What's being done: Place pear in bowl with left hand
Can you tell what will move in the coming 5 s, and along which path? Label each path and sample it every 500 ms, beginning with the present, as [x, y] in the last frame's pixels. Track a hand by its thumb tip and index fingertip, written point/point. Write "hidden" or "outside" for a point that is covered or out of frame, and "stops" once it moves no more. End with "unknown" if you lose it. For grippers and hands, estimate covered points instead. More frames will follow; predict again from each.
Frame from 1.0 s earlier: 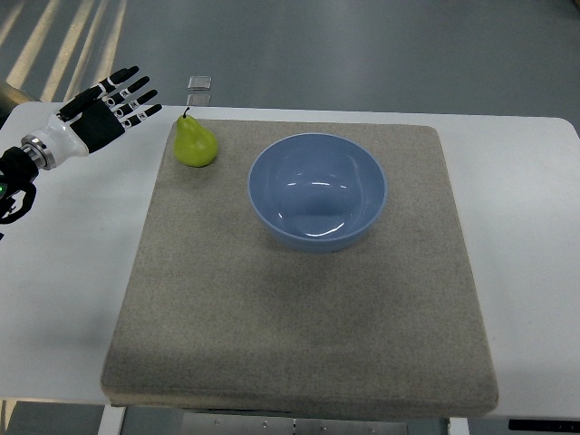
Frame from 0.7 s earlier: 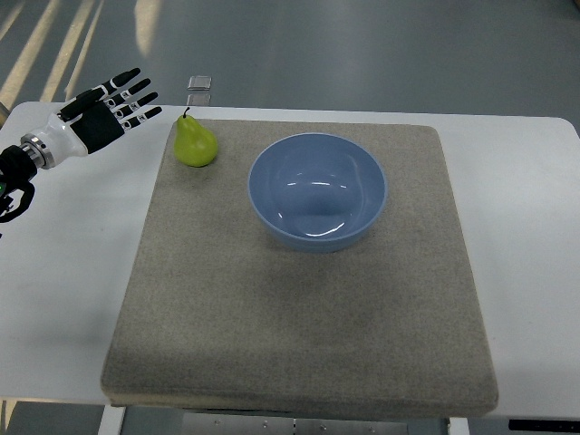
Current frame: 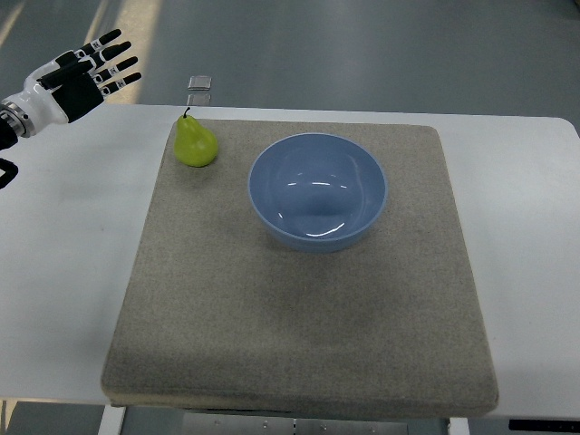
green pear: [195, 142] [195, 142] [195, 142] [195, 142] [195, 142] [194, 140] [203, 141] [250, 155] [296, 168] [311, 190] [314, 200]
black and white robot hand: [130, 43]/[120, 32] [157, 99]/[159, 47] [172, 136]/[192, 80] [184, 153]/[202, 97] [196, 169]/[213, 114] [198, 163]/[212, 120] [207, 161]/[221, 128] [248, 177]/[271, 144] [289, 194]/[320, 160] [299, 188]/[331, 147] [292, 124]/[316, 60]

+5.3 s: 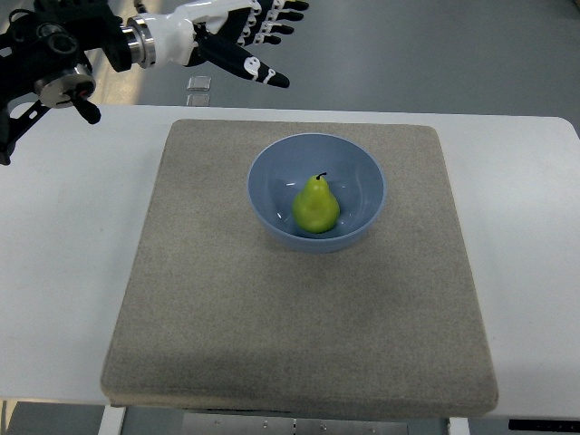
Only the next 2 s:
black and white robot hand: [288, 84]/[307, 5] [218, 60]/[219, 22] [160, 53]/[161, 44] [136, 68]/[151, 65] [135, 73]/[150, 71]

